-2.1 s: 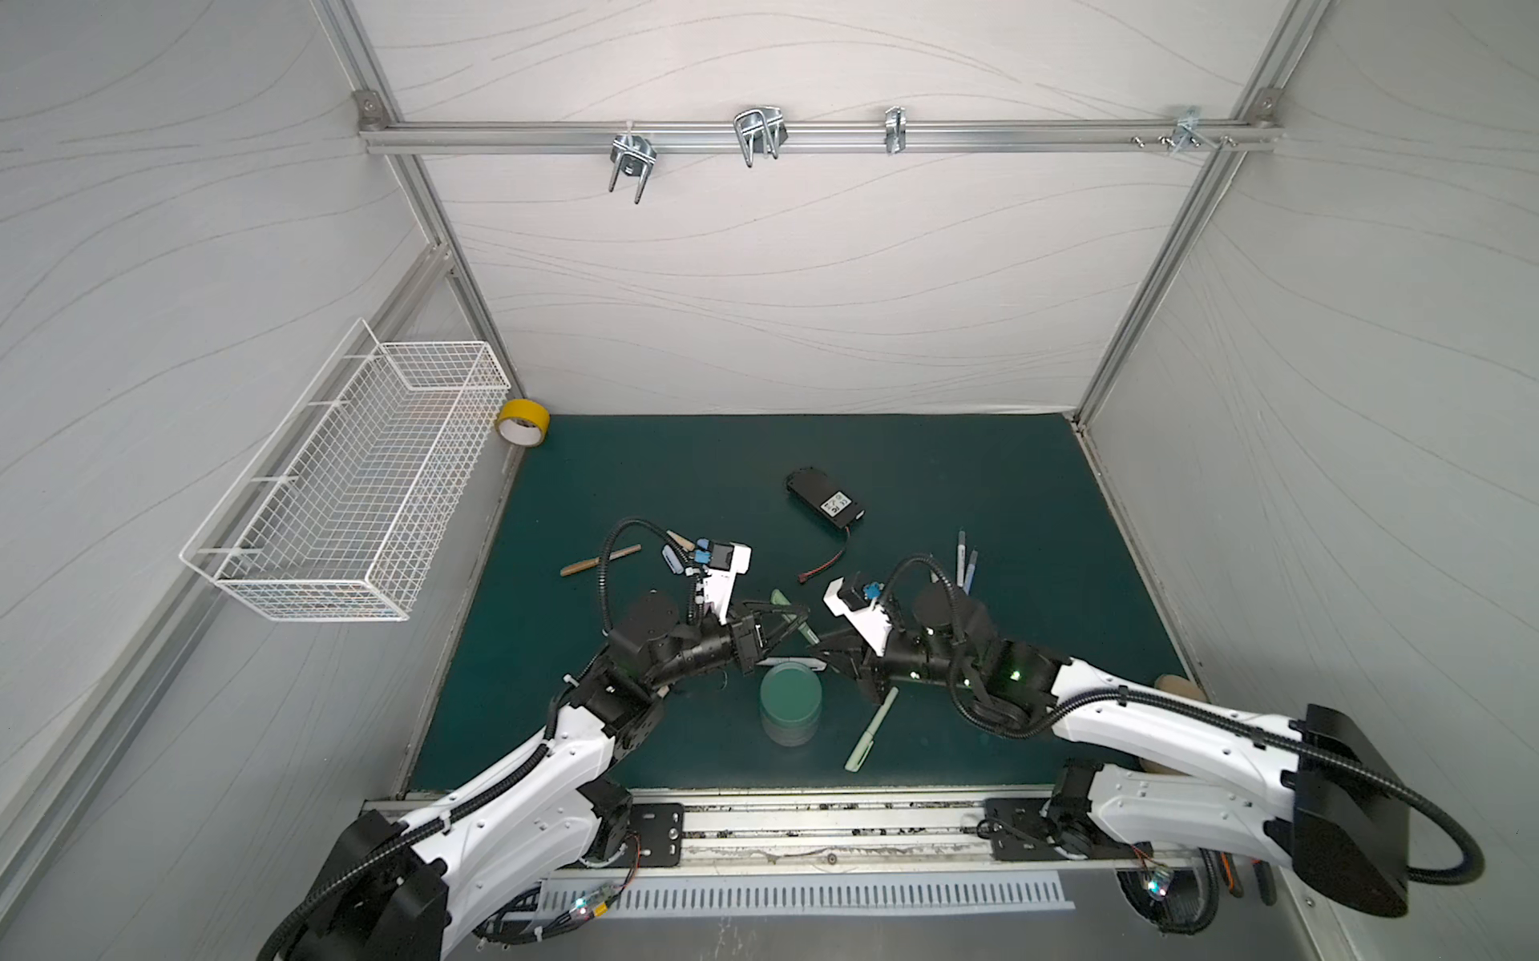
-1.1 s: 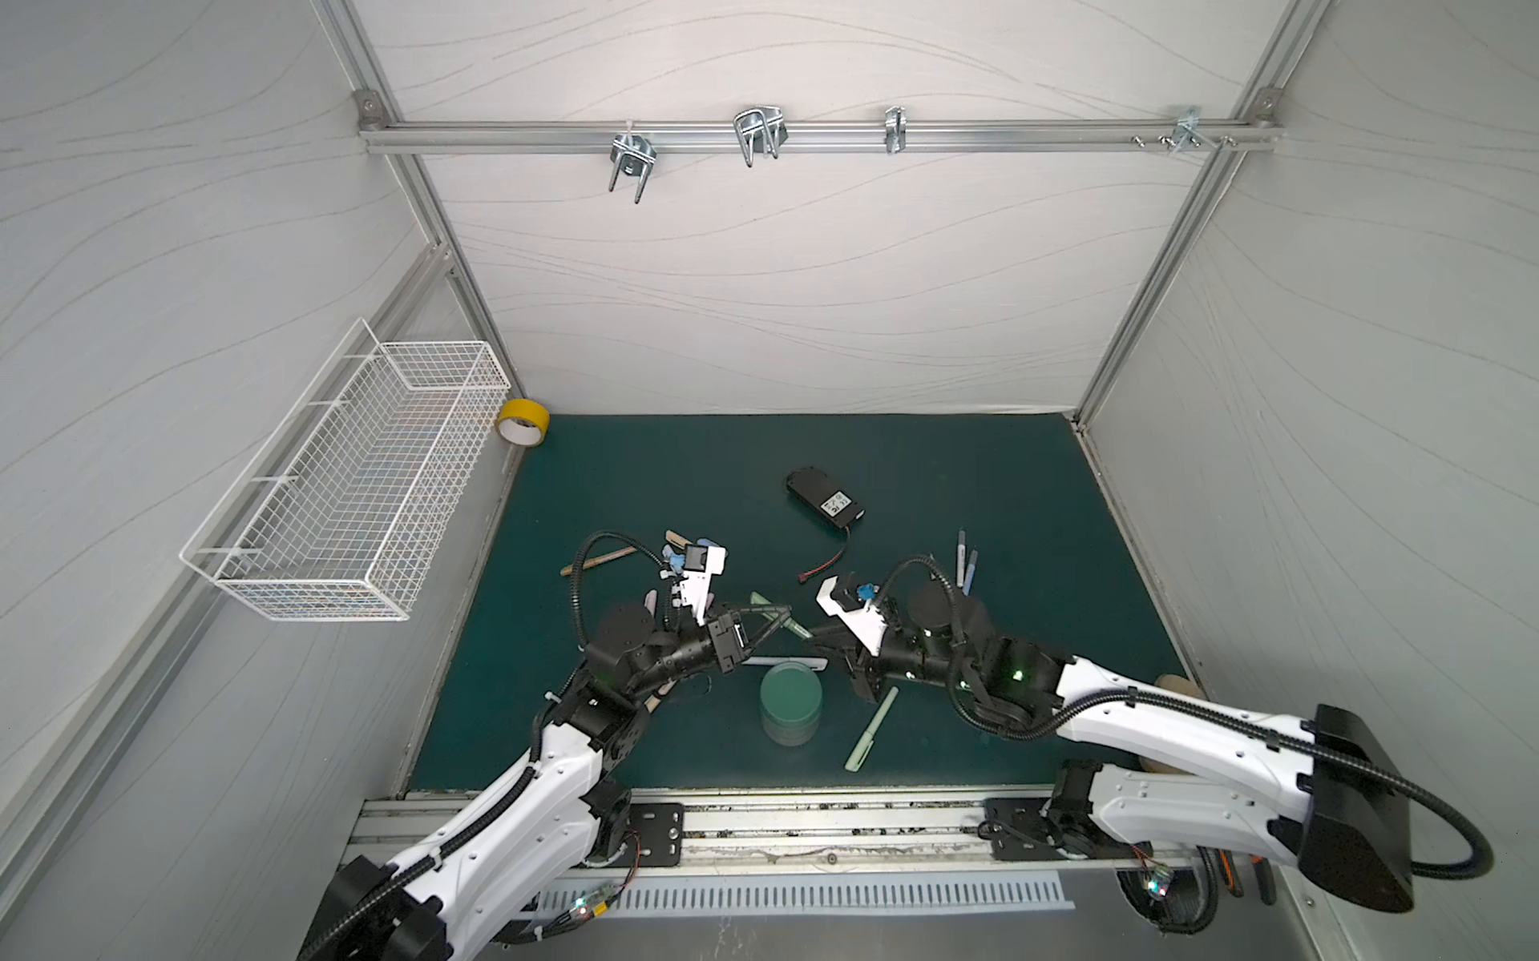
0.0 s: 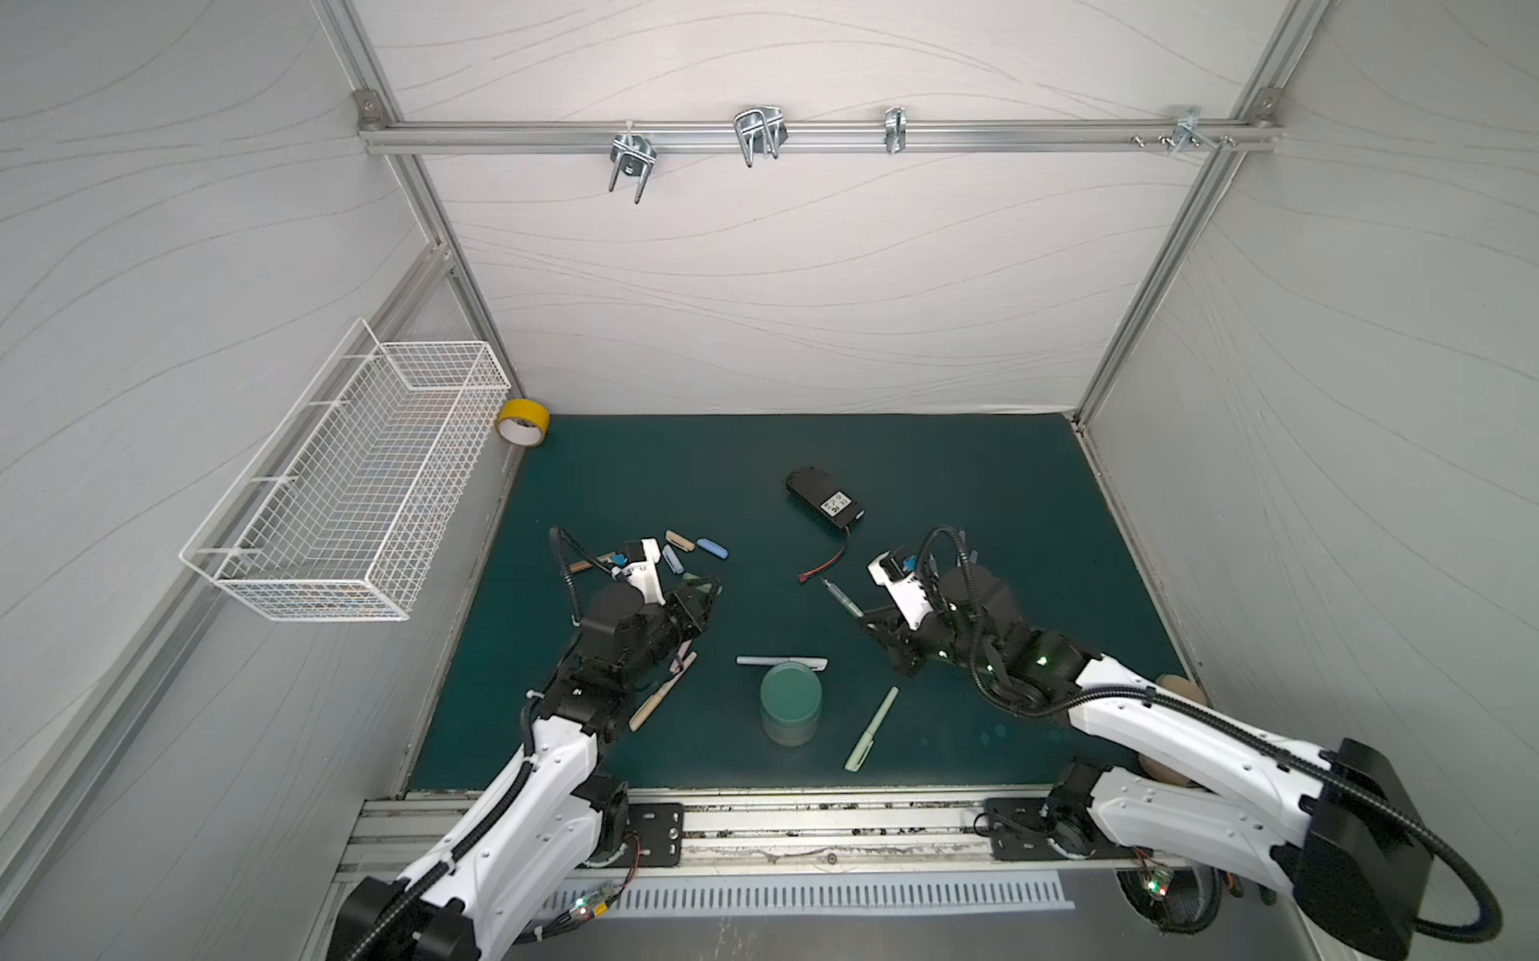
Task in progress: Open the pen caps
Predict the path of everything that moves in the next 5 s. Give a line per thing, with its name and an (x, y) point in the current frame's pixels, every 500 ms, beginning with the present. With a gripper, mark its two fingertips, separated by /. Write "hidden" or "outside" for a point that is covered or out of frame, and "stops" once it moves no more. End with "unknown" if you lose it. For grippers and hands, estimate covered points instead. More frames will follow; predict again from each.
green pen body: (849, 605) (920, 592) (972, 601) stops
left gripper: (712, 581)/(705, 591) (702, 585)/(689, 590) (702, 584)/(688, 589) (720, 580)/(705, 592) (745, 573)/(734, 593) (773, 570)/(764, 597) (804, 589)/(785, 617) (783, 615)/(767, 641) (762, 641)/(749, 665) stops
right gripper: (866, 615)/(861, 625) (931, 605)/(923, 610) (978, 611)/(969, 614) (987, 604)/(972, 607) (981, 593)/(965, 598) (970, 584)/(952, 592) (941, 586)/(922, 596) (932, 584)/(915, 596) (923, 582)/(908, 596) (931, 576)/(919, 591) (937, 574)/(925, 591)

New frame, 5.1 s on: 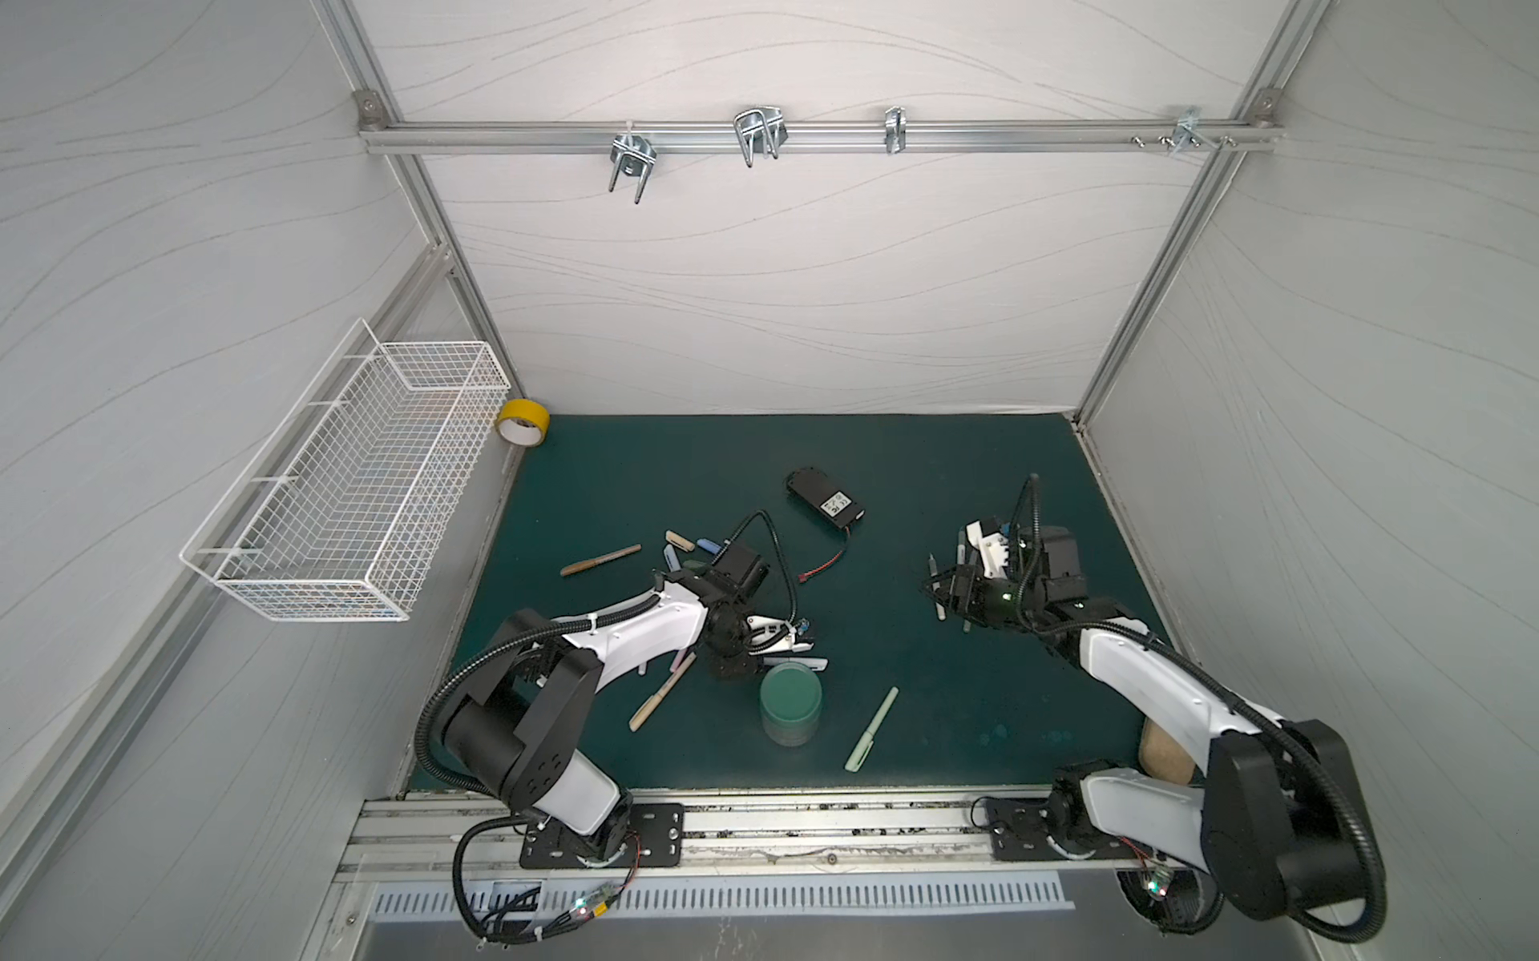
pale blue pen body: (774, 661) (775, 660) (775, 624) (763, 486) (754, 495) (759, 518) (782, 528) (806, 538) (810, 543) (844, 577) (840, 590)
pale blue pen cap: (810, 663) (811, 661) (806, 616) (771, 455) (748, 458) (752, 479) (779, 487) (806, 495) (806, 500) (832, 538) (827, 551)
left gripper: (760, 653)/(753, 675) (765, 655)/(761, 671) (764, 627)/(764, 637) (752, 511)/(762, 514) (750, 517)/(761, 522) (759, 535)/(768, 543) (781, 546)/(789, 555) (803, 557)/(810, 567) (808, 557)/(815, 569) (810, 557)/(815, 579) (815, 565)/(819, 585)
right gripper: (938, 574)/(926, 591) (938, 574)/(926, 591) (938, 574)/(926, 591) (937, 574)/(925, 591) (908, 577)/(897, 595) (873, 570)/(864, 589) (841, 547)/(836, 566) (810, 524)/(808, 543) (808, 529)/(808, 541) (842, 565)/(842, 577) (838, 577)/(837, 589)

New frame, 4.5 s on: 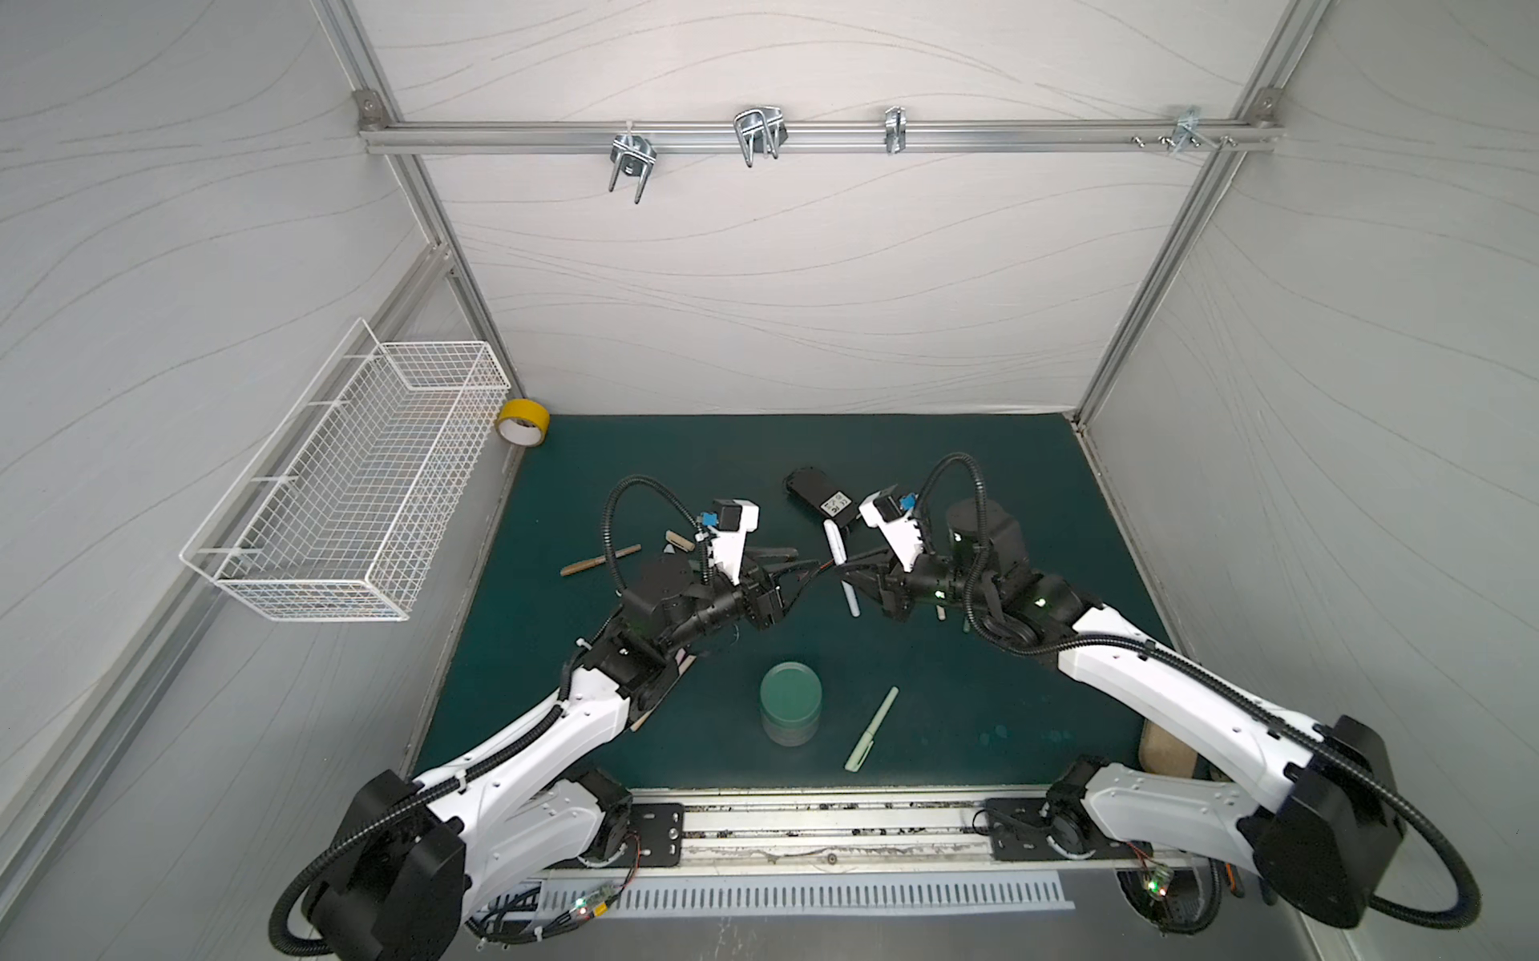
pale blue pen body: (844, 577) (840, 590) (837, 604) (832, 607) (828, 597) (834, 603) (832, 602) (828, 601) (830, 605) (843, 607) (904, 581)
pale blue pen cap: (832, 538) (827, 551) (823, 564) (817, 568) (812, 561) (818, 565) (812, 566) (801, 569) (799, 573) (762, 547) hidden
left gripper: (810, 557)/(815, 579) (815, 565)/(819, 585) (820, 572)/(823, 592) (820, 572)/(823, 589) (816, 563)/(821, 578) (820, 569)/(825, 584) (816, 570)/(819, 584) (809, 572)/(808, 584) (806, 574)/(804, 586) (777, 549)/(772, 561) (752, 561)/(744, 569)
right gripper: (842, 565)/(842, 577) (838, 577)/(837, 589) (834, 589)/(832, 601) (835, 594)/(833, 610) (840, 591)/(838, 615) (834, 593)/(832, 617) (834, 593)/(832, 616) (832, 593)/(832, 613) (833, 600)/(830, 612) (851, 608)/(847, 618) (912, 586)/(904, 594)

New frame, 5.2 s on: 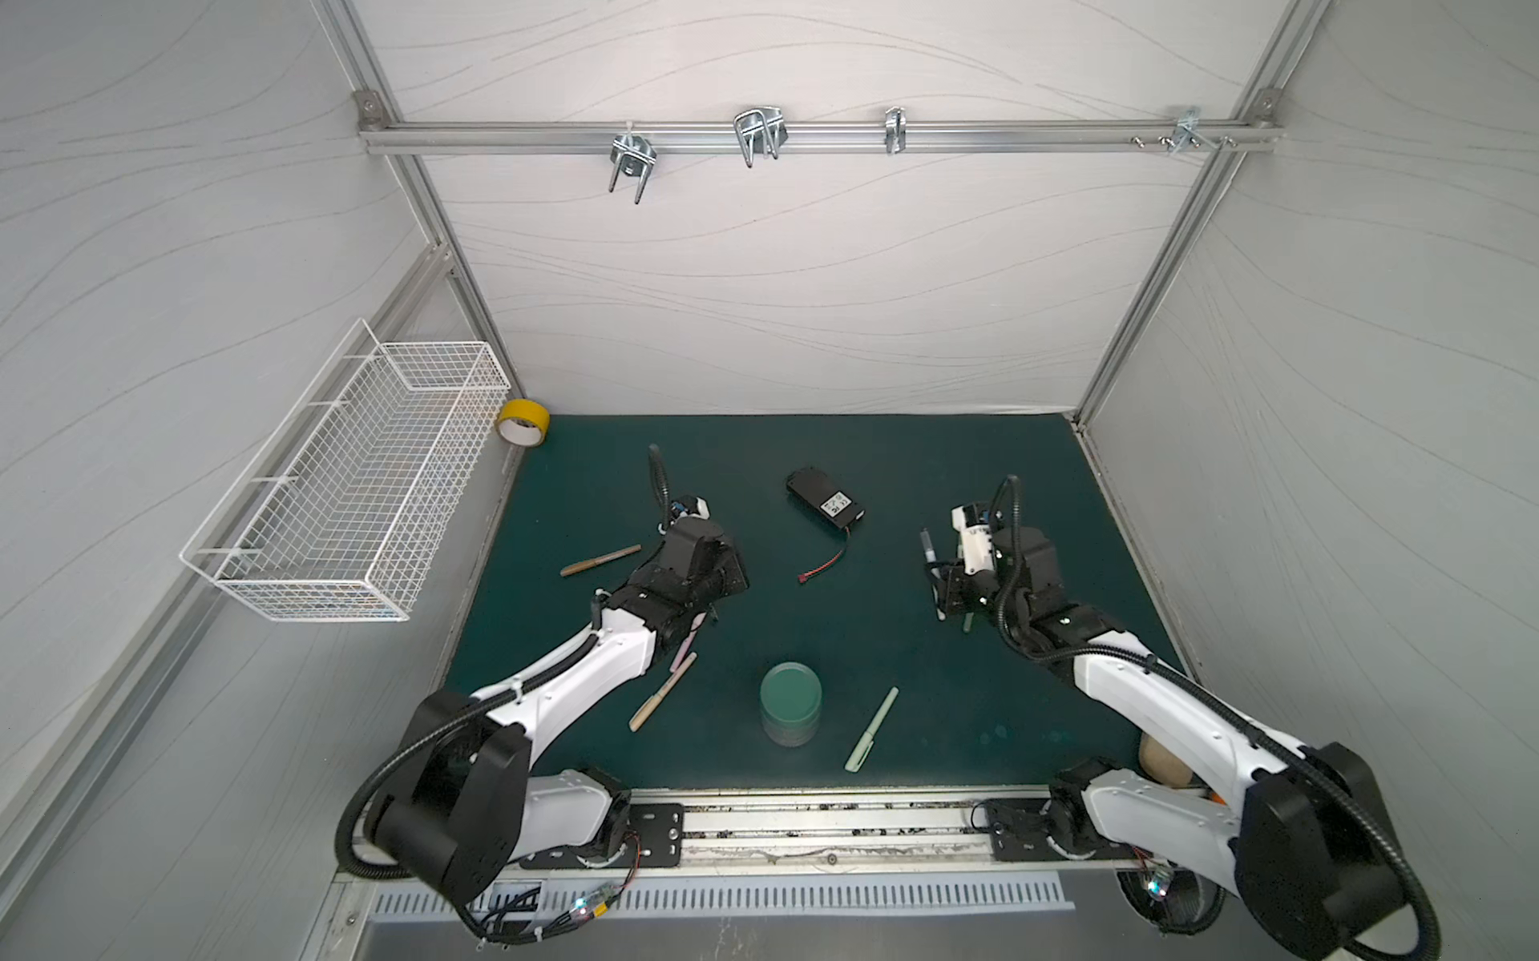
pale blue pen body: (933, 567) (988, 586) (993, 603) (988, 601) (983, 598) (979, 596) hidden hidden hidden hidden hidden
left gripper: (743, 569)/(733, 577) (743, 577)/(733, 581) (745, 584)/(736, 589) (747, 578)/(733, 585) (749, 573)/(731, 581) (750, 567)/(729, 577) (724, 580)/(700, 588) (694, 609)/(662, 615) (676, 632)/(637, 637) (672, 638)/(643, 643) (666, 643)/(650, 646)
right gripper: (940, 574)/(931, 581) (993, 596)/(981, 598) (1000, 610)/(988, 613) (992, 599)/(978, 602) (984, 588)/(968, 592) (976, 577)/(957, 581) (942, 565)/(921, 574) stops

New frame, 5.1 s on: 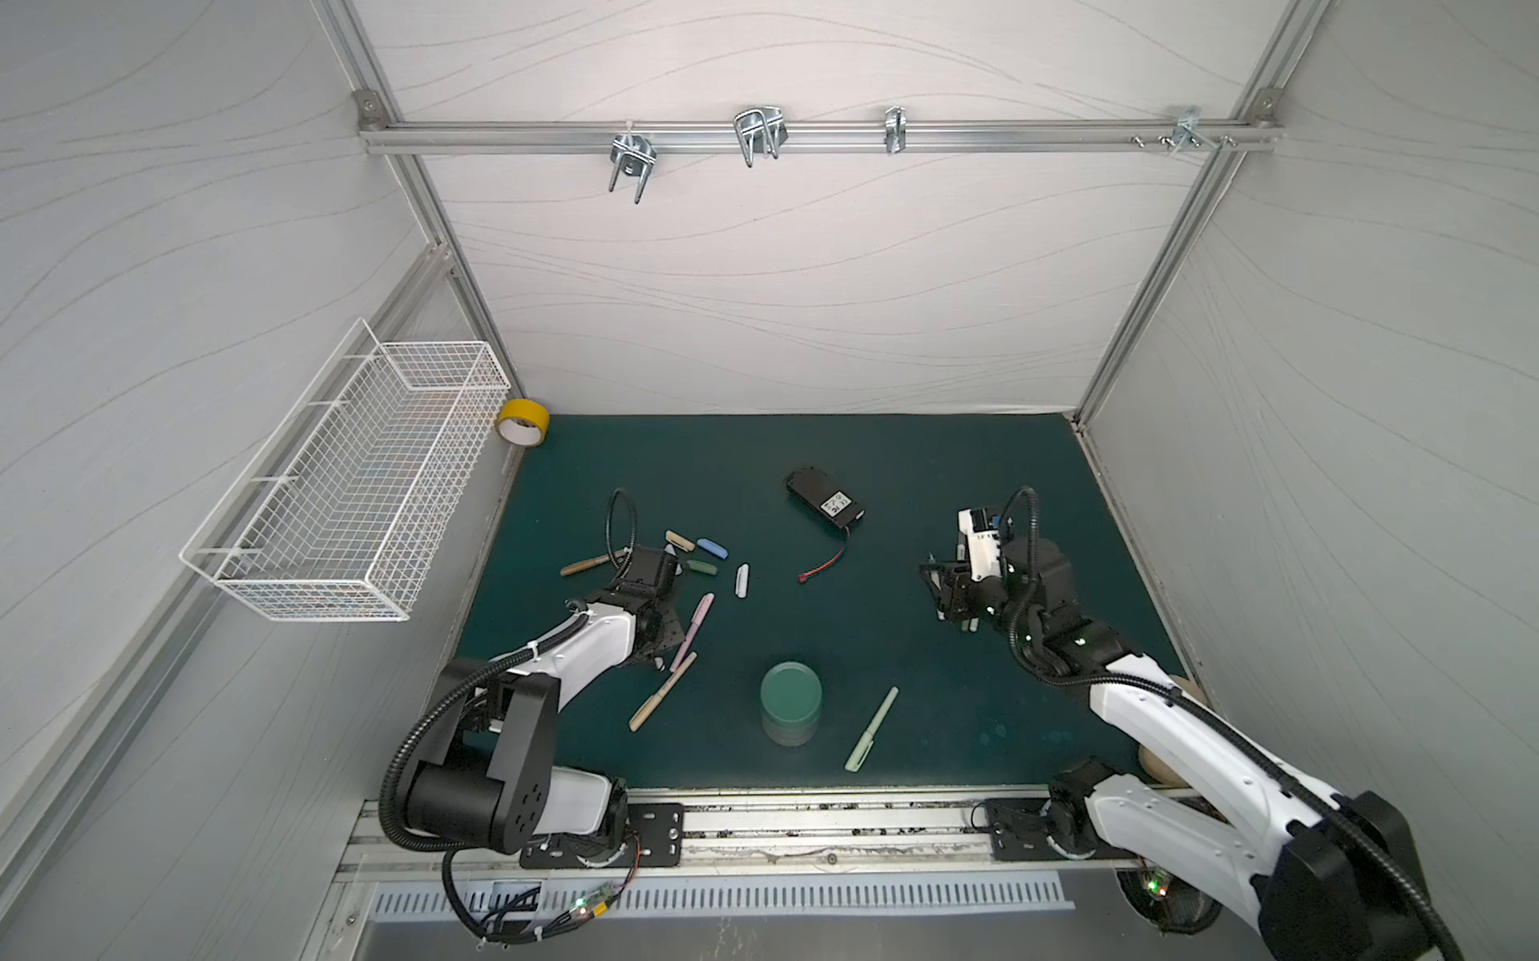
pale pink pen body: (654, 637) (659, 617) (697, 602) (751, 590) (806, 578) (819, 580) (826, 583) (831, 586) stops
left gripper: (664, 644)/(652, 646) (671, 626)/(659, 630) (706, 610)/(697, 617) (755, 596)/(751, 605) (804, 581)/(806, 593) (817, 582)/(819, 594) (824, 586)/(826, 598) (829, 588)/(831, 600) (832, 589)/(834, 601) (823, 587)/(826, 603) (806, 575)/(811, 598)
right gripper: (940, 560)/(921, 569) (940, 560)/(921, 571) (925, 568)/(908, 582) (902, 580)/(890, 598) (878, 592)/(871, 613) (862, 596)/(856, 617) (846, 598)/(841, 620) (836, 604)/(833, 624) (832, 610)/(832, 623) stops

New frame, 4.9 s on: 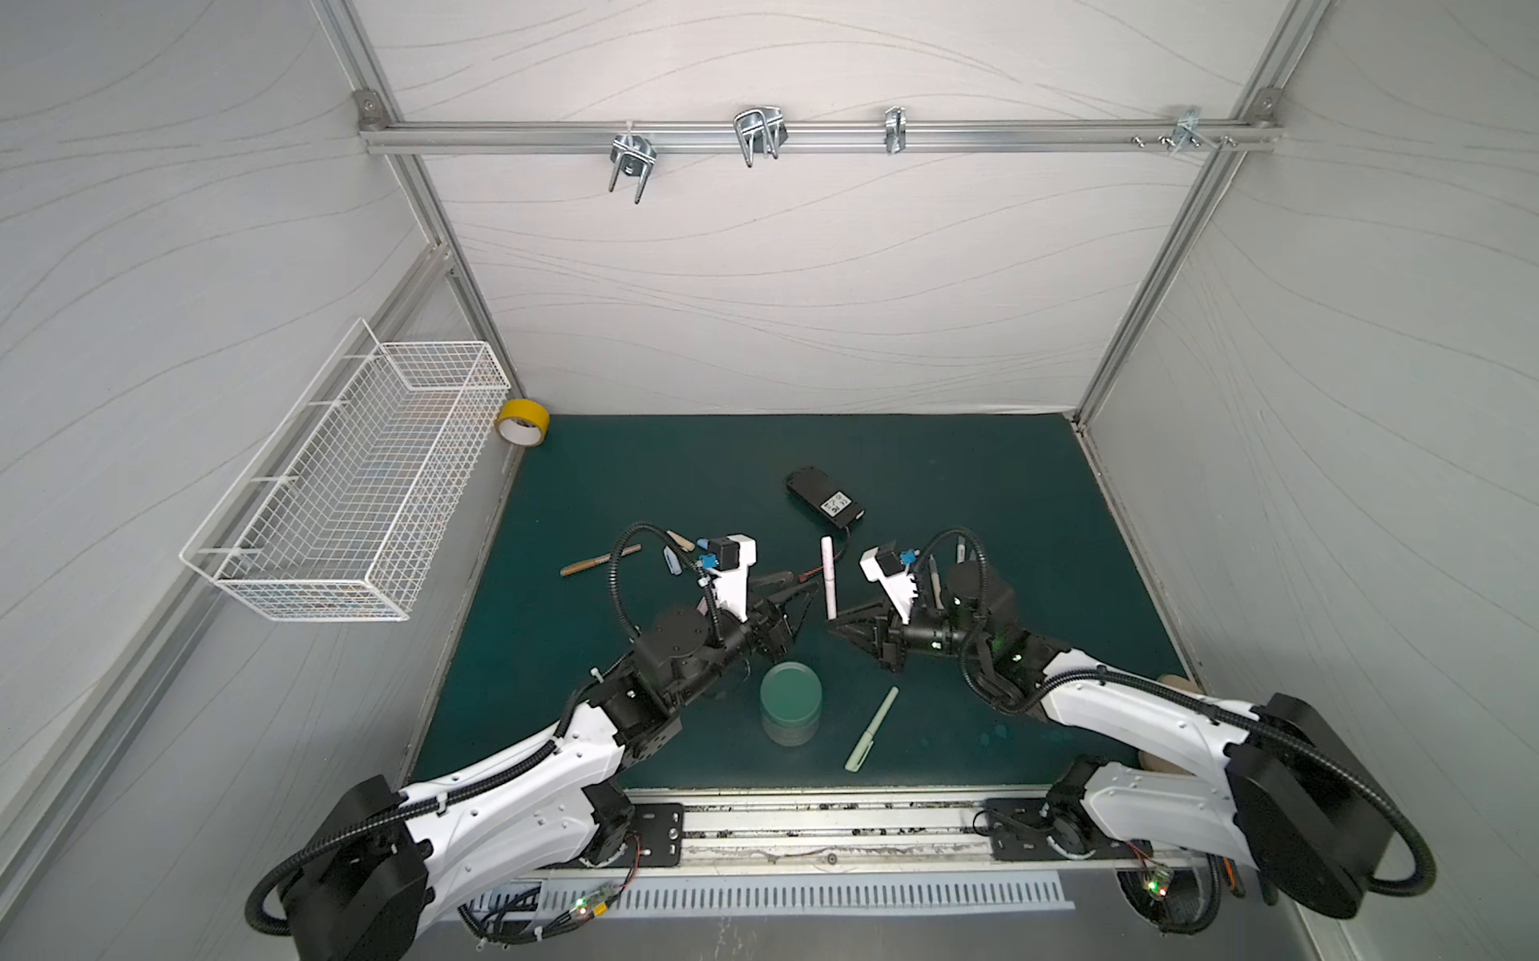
pale pink pen body: (830, 593) (821, 602) (810, 617) (806, 625) (815, 621) (825, 615) (825, 612) (822, 610) (814, 609) (806, 608) (838, 589)
pale pink pen cap: (827, 555) (814, 564) (798, 580) (791, 589) (801, 587) (808, 581) (808, 578) (794, 573) (760, 564) (726, 555) hidden
left gripper: (806, 574)/(810, 598) (806, 577)/(812, 598) (799, 582)/(805, 598) (792, 582)/(795, 597) (799, 580)/(803, 594) (806, 577)/(810, 589) (807, 577)/(810, 589) (796, 573)/(797, 585) (766, 564)/(764, 576) (736, 555)/(731, 567) (726, 566)/(719, 576)
right gripper: (832, 615)/(832, 625) (824, 621)/(824, 632) (817, 634)/(816, 645) (815, 641)/(813, 651) (825, 638)/(822, 648) (834, 629)/(832, 639) (834, 626)/(832, 636) (832, 624)/(829, 633) (827, 622)/(822, 631) (822, 620)/(815, 629) (853, 605)/(844, 612)

